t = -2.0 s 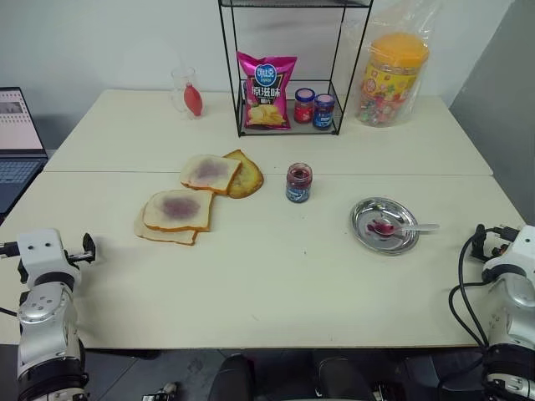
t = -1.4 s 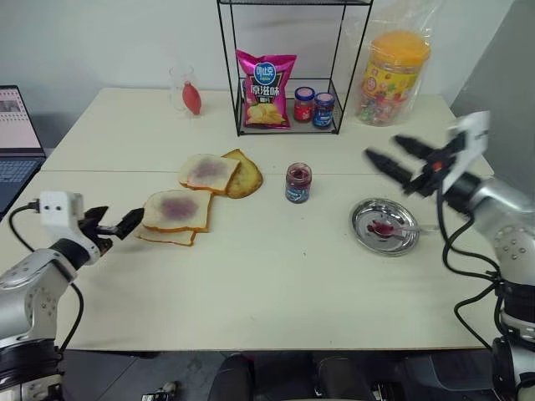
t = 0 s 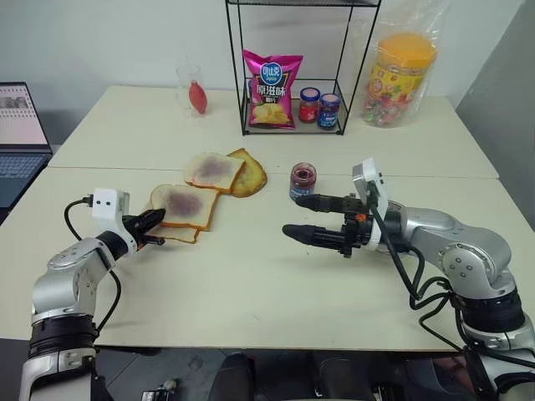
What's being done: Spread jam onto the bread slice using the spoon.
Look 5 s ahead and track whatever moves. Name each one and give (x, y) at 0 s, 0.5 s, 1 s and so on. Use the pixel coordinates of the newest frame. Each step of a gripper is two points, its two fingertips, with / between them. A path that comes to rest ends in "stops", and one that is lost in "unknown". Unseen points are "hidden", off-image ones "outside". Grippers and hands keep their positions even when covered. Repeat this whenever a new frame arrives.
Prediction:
purple-stained bread slice: (184, 206) (241, 227) (275, 255) (273, 248) stops
clear plastic spoon: hidden hidden (401, 229) hidden (404, 229) (403, 229) (401, 228) (402, 224) (402, 220) (392, 193) (329, 162)
left gripper: (165, 211)/(160, 219) (223, 215)/(220, 220) (261, 231)/(262, 234) (260, 221)/(263, 229) (258, 200)/(266, 225) (297, 186)/(305, 228) (309, 196)/(319, 239) (304, 193)/(315, 235) (298, 189)/(310, 231) (280, 183)/(295, 222) (240, 182)/(264, 210)
right gripper: (283, 229)/(295, 200) (311, 241)/(320, 213) (327, 251)/(337, 223) (329, 250)/(342, 224) (350, 257)/(361, 237) (417, 253)/(415, 244) (427, 231)/(423, 206) (428, 223)/(425, 202) (429, 214)/(426, 199) (417, 183)/(415, 172) (343, 145)/(339, 134)

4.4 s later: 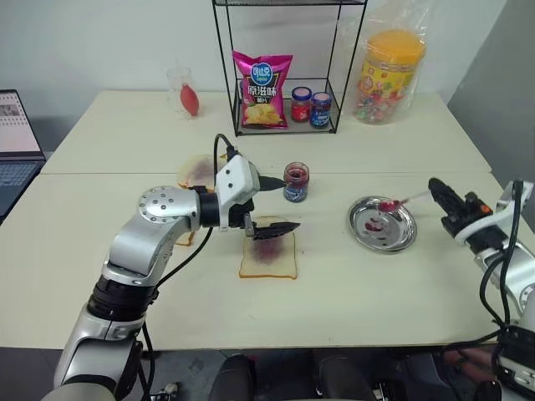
clear plastic spoon: (405, 200) (342, 169) (306, 162) (296, 171) (299, 174) (305, 170) (308, 166) (313, 163) (312, 156) (300, 156) (282, 182)
left gripper: (288, 183)/(301, 224) (248, 182)/(270, 213) (231, 180)/(257, 207) (230, 179)/(257, 206) (232, 179)/(258, 206) (234, 178)/(260, 205) (235, 177)/(261, 205) (236, 176)/(261, 204) (237, 178)/(261, 206) (237, 196)/(257, 228) (239, 223)/(255, 261)
right gripper: (432, 190)/(431, 180) (358, 152)/(355, 141) (307, 142)/(304, 135) (290, 152)/(287, 148) (295, 157)/(292, 153) (310, 155)/(306, 149) (316, 149)/(313, 142) (325, 147)/(322, 139) (328, 138)/(324, 129) (319, 133)/(316, 124) (293, 151)/(290, 145)

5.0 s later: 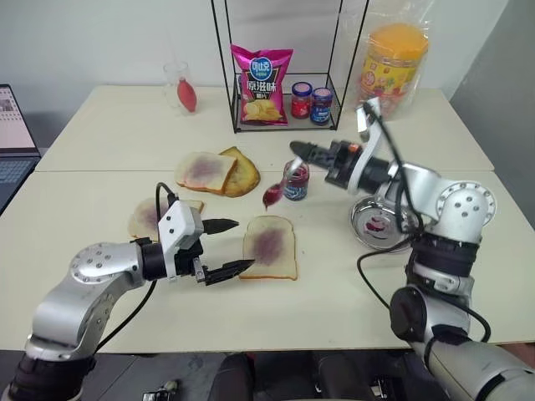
clear plastic spoon: (282, 182) (267, 228) (258, 232) (261, 239) (265, 229) (269, 223) (267, 220) (266, 230) (269, 219) (271, 224) (292, 225)
left gripper: (239, 223)/(255, 261) (230, 258)/(250, 296) (230, 271)/(251, 311) (225, 275)/(247, 314) (224, 270)/(246, 309) (228, 263)/(251, 300) (230, 263)/(252, 301) (231, 262)/(252, 302) (232, 261)/(254, 299) (232, 261)/(254, 300) (245, 255)/(264, 294)
right gripper: (293, 151)/(290, 145) (262, 203)/(260, 198) (247, 211)/(252, 206) (249, 220)/(252, 214) (253, 212)/(256, 206) (257, 207)/(261, 202) (264, 195)/(263, 190) (265, 204)/(262, 199) (268, 192)/(266, 188) (269, 198)/(267, 193) (294, 201)/(291, 195)

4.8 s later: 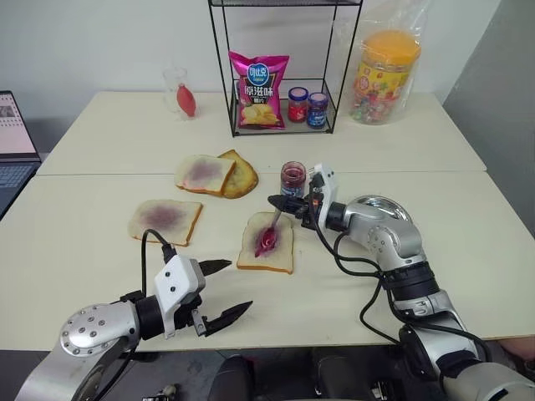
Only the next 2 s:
clear plastic spoon: (272, 229) (322, 220) (373, 212) (393, 212) (393, 217)
left gripper: (232, 262)/(253, 302) (264, 243)/(279, 283) (295, 223)/(306, 265) (309, 217)/(318, 258) (312, 216)/(320, 256)
right gripper: (270, 202)/(267, 197) (329, 198)/(326, 191) (388, 195)/(385, 184) (412, 201)/(409, 188) (409, 209)/(405, 195)

